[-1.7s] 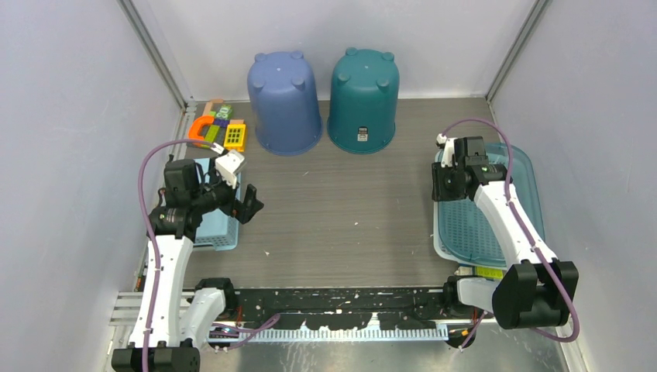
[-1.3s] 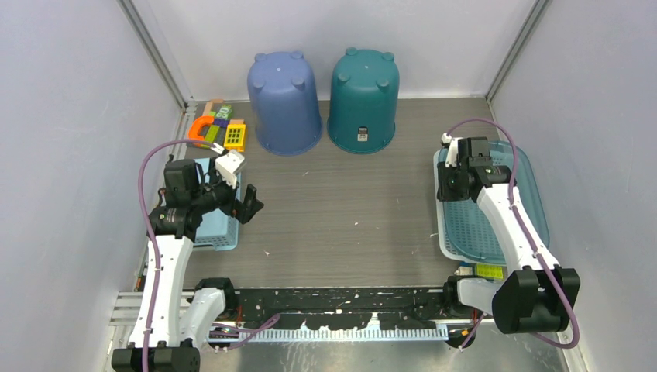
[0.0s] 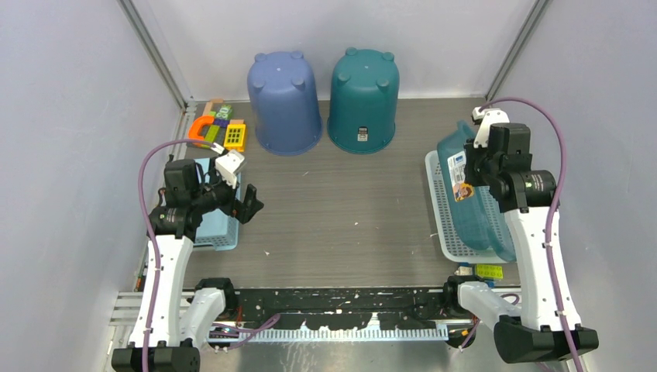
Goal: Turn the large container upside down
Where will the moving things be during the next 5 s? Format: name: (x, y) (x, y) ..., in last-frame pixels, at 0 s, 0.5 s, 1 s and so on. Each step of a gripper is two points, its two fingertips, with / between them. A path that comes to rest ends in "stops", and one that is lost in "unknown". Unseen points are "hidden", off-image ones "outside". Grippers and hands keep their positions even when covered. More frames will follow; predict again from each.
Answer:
teal translucent basin: (474, 195) (460, 174) (413, 174) (359, 197) (345, 214) stops
robot's left gripper: (240, 184)/(263, 203) (240, 184)/(263, 203) (240, 184)/(263, 203) (239, 185)/(263, 203) (241, 185)/(264, 204) (243, 186)/(265, 206) (246, 188)/(266, 209) (277, 200)/(288, 230) (304, 231)/(302, 265) (311, 239)/(307, 272) (313, 250)/(311, 265)
robot's right gripper: (468, 170)/(474, 170) (466, 149)/(472, 148) (401, 145)/(405, 142) (349, 193)/(350, 189) (347, 235)/(347, 230) (345, 254)/(344, 247) (345, 261)/(342, 243) (368, 218)/(373, 186) (397, 199)/(415, 173) (401, 193)/(421, 169) (400, 194)/(420, 171)

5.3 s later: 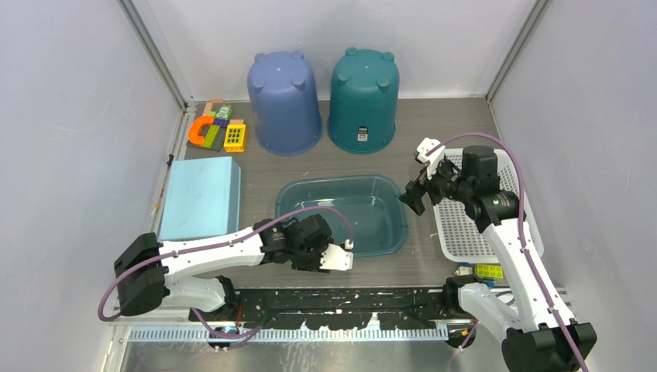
teal translucent basin: (342, 217) (342, 216) (341, 216) (341, 216) (336, 213) (335, 227) (335, 229) (335, 232) (335, 237) (333, 242) (331, 247)
robot's left gripper: (313, 252)/(312, 263) (309, 255)/(309, 258) (306, 242)/(305, 246) (301, 244)/(301, 248) (300, 239)/(300, 242) (299, 247)/(299, 251) (301, 247)/(301, 250) (302, 245)/(302, 248) (302, 244)/(302, 247) (305, 229)/(306, 243) (304, 209)/(308, 234)
robot's right gripper: (400, 196)/(419, 172) (405, 205)/(421, 176) (415, 210)/(427, 176) (422, 217)/(430, 182) (416, 224)/(419, 189) (407, 219)/(408, 184) (401, 228)/(398, 197) (399, 222)/(396, 205) (399, 220)/(397, 211) (398, 225)/(397, 217) (397, 227)/(396, 218)

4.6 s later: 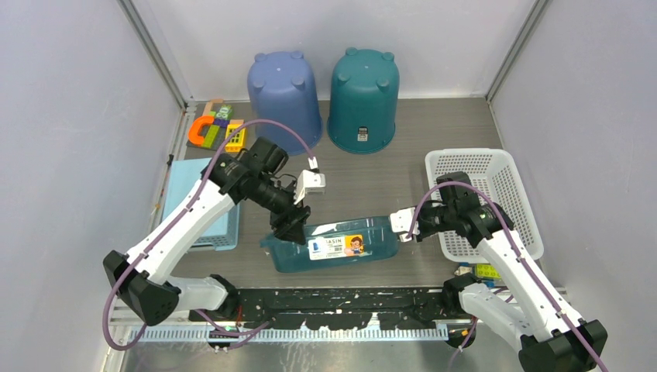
teal translucent basin: (333, 244) (331, 248) (329, 250) (325, 241) (322, 237) (319, 236) (318, 231) (317, 225) (318, 218) stops
robot's left gripper: (306, 224)/(306, 241) (300, 197)/(307, 226) (285, 184)/(298, 214) (279, 185)/(293, 215) (275, 181)/(290, 211) (268, 169)/(288, 197) (262, 164)/(285, 189) stops
robot's right gripper: (398, 226)/(397, 217) (397, 227)/(395, 219) (395, 230)/(394, 222) (392, 228)/(391, 220) (389, 228)/(389, 220) (386, 226)/(386, 218) (385, 223)/(384, 216) (383, 219)/(382, 213) (380, 212)/(381, 208) stops

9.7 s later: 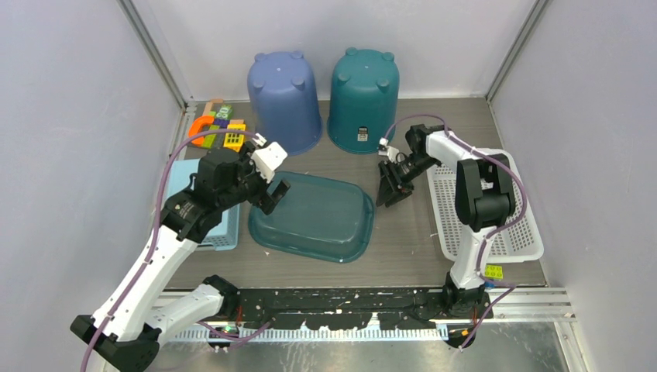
white perforated basket: (483, 204) (483, 204) (483, 204) (483, 204) (483, 204) (483, 204) (483, 201) (483, 197) (483, 192) (482, 178) (479, 161)
robot's right gripper: (377, 205)/(385, 206) (374, 209)/(383, 206) (374, 211)/(380, 209) (373, 211)/(379, 210) (376, 198)/(381, 197) (380, 190)/(389, 186) (415, 191)/(430, 182) (433, 206)/(448, 197) (436, 204)/(443, 199) (442, 186)/(447, 182) (428, 173)/(444, 161)

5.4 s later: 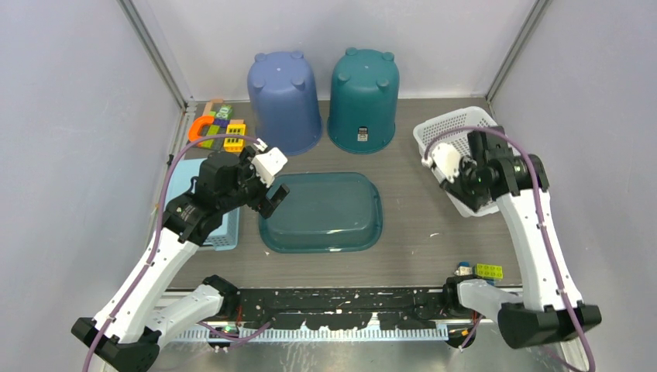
toy brick truck: (479, 271) (479, 271) (479, 271) (479, 269) (477, 255) stops
robot's right gripper: (467, 203)/(474, 193) (485, 255)/(486, 255) (498, 274)/(498, 274) (487, 278)/(487, 278) (477, 262)/(477, 262) (468, 253)/(468, 250) (449, 193)/(460, 179) (434, 164)/(449, 153) (435, 169)/(445, 161) (441, 175)/(444, 172) (436, 172)/(439, 170)

